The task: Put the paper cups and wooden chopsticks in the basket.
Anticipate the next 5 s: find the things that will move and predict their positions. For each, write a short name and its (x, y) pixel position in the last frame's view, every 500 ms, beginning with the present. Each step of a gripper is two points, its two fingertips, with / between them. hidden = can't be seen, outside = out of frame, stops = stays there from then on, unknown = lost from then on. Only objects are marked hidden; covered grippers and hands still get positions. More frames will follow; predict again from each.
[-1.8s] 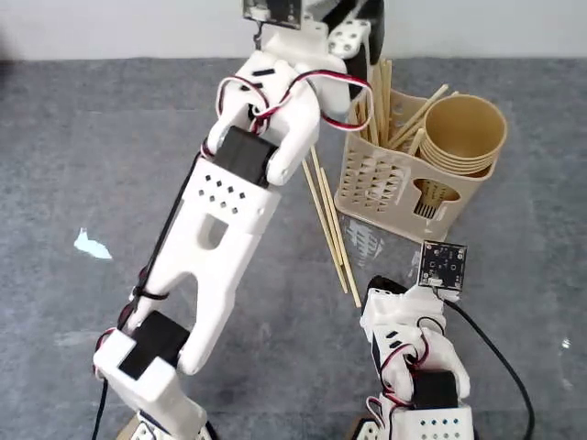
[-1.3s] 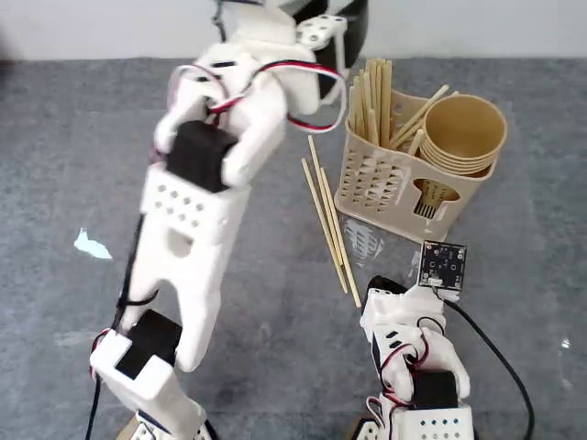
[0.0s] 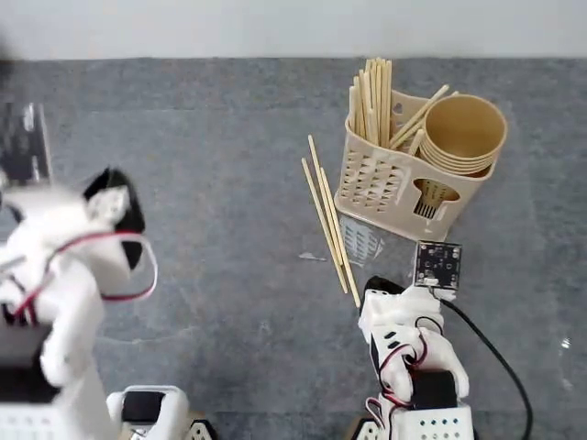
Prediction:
wooden chopstick: (325, 225) (325, 225) (325, 225) (325, 225) (325, 225) (324, 225) (318, 225) (310, 225) (301, 209) (336, 140) (389, 87)
wooden chopstick: (340, 237) (340, 237) (340, 237) (340, 237) (340, 237) (338, 237) (328, 237) (318, 237) (309, 221) (342, 152) (391, 98)
wooden chopstick: (326, 200) (326, 200) (326, 200) (326, 200) (326, 200) hidden hidden hidden (305, 209) stops
left gripper: (106, 170)/(116, 170) (120, 251)/(127, 250) (134, 269)/(141, 268) (159, 293)/(166, 291) (162, 298)/(169, 296) stops
right gripper: (371, 280)/(378, 278) (349, 284)/(357, 281) (328, 283)/(341, 279) (320, 261)/(343, 252) (315, 225)/(341, 215) (312, 216)/(334, 208) (313, 210)/(323, 207) (300, 212)/(308, 209) (289, 196)/(296, 191) (324, 131)/(336, 126) (377, 34)/(393, 30)

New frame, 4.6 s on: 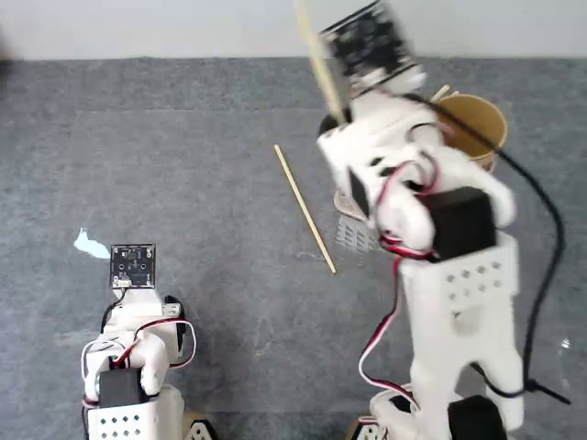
wooden chopstick: (345, 124) (400, 78) (401, 72) (394, 100) (389, 124) stops
wooden chopstick: (350, 136) (401, 88) (402, 82) (394, 105) (386, 125) stops
wooden chopstick: (305, 209) (305, 209) (305, 209) (305, 209) (305, 209) (305, 209) (305, 209) (305, 209) (304, 209) (290, 205) (300, 175)
right gripper: (334, 116)/(347, 111) (388, 14)/(405, 10) (394, 26)/(409, 23) (392, 56)/(410, 53) (370, 100)/(394, 95) (314, 167)/(339, 157) (289, 198)/(313, 186) (292, 198)/(306, 191) (290, 193)/(297, 189) (274, 191)/(281, 187) (287, 164)/(295, 159)

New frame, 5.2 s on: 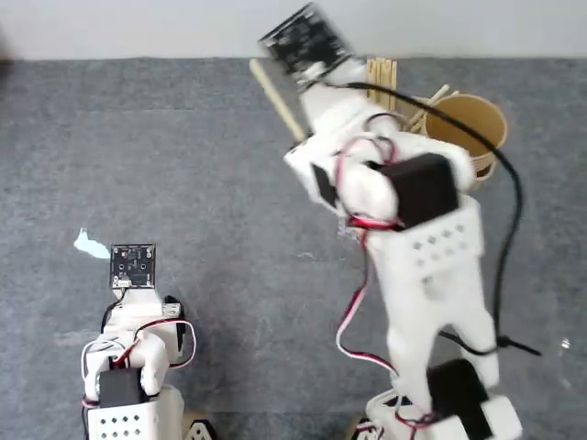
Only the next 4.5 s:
wooden chopstick: (314, 156) (358, 87) (387, 67) (375, 137) (361, 149) stops
right gripper: (301, 146)/(310, 140) (348, 55)/(358, 53) (383, 8)/(399, 6) (386, 49)/(416, 43) (386, 111)/(400, 109) (399, 204)/(407, 202) (401, 254)/(409, 252) (395, 294)/(402, 293) (386, 309)/(393, 307) (385, 320)/(393, 318)

